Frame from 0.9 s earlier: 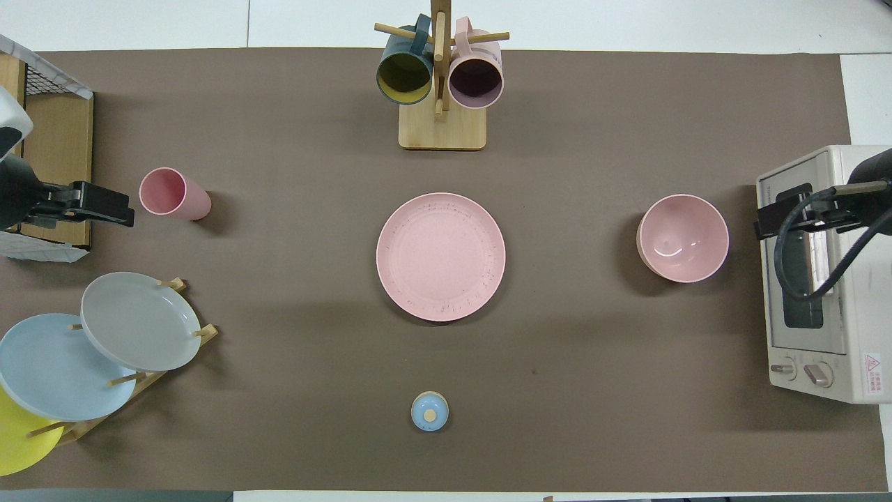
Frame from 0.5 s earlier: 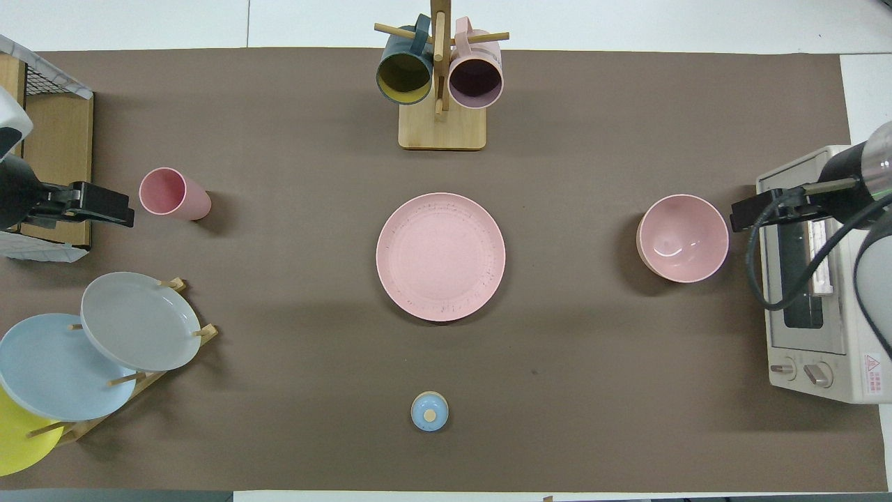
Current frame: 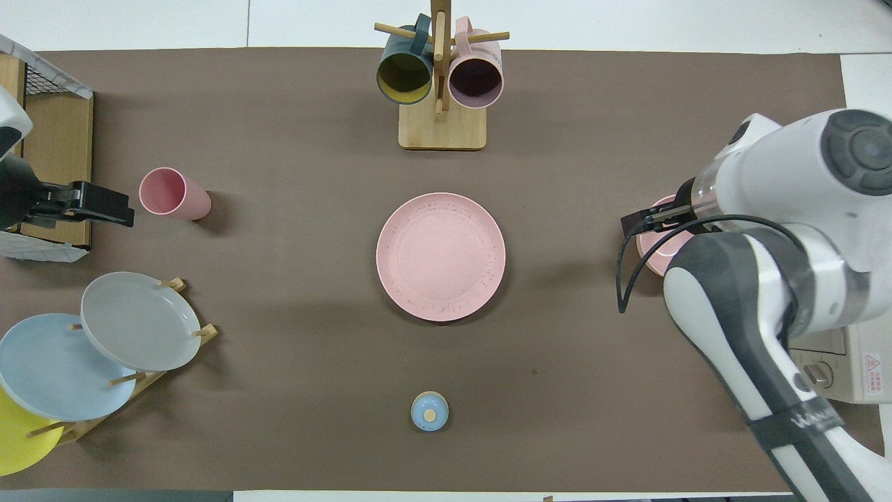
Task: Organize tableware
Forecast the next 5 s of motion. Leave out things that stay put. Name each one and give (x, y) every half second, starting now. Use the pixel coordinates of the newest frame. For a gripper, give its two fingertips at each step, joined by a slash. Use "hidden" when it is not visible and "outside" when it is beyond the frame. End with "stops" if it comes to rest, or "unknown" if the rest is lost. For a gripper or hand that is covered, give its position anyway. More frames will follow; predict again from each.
pink bowl: (683, 238) hidden hidden (611, 227) (494, 238) (442, 250) stops
robot's left gripper: (124, 216)/(50, 218) (124, 216)/(50, 218) (124, 216)/(50, 218) (124, 216)/(50, 218) (124, 216)/(50, 218) (124, 217)/(50, 219) (114, 217)/(40, 220) (172, 179)/(111, 183) (199, 171)/(145, 179) (210, 180)/(160, 190) (202, 190)/(190, 191)
robot's right gripper: (688, 214)/(631, 227) (657, 235)/(610, 246) (631, 249)/(623, 251) (589, 238)/(586, 239) (419, 260)/(416, 261) (403, 258)/(400, 258) (411, 248)/(387, 250) (619, 204)/(556, 207) (774, 247)/(699, 251) (812, 226)/(737, 231) (835, 220)/(761, 227)

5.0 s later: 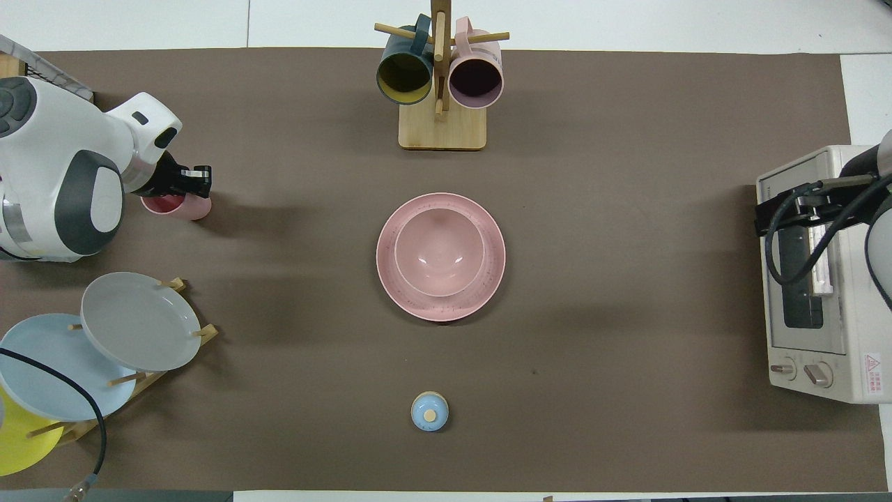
pink cup: (174, 194) (168, 179) (251, 180) hidden hidden hidden hidden (439, 255) stops
robot's left gripper: (203, 190)/(190, 191) (183, 173)/(180, 173) (296, 172)/(292, 173) (431, 212)/(428, 213) (453, 238)/(450, 239) (464, 256)/(461, 257) (469, 251)/(447, 258) (390, 200)/(328, 223) (184, 184)/(110, 197) (142, 218)/(67, 227) (147, 234)/(74, 243)

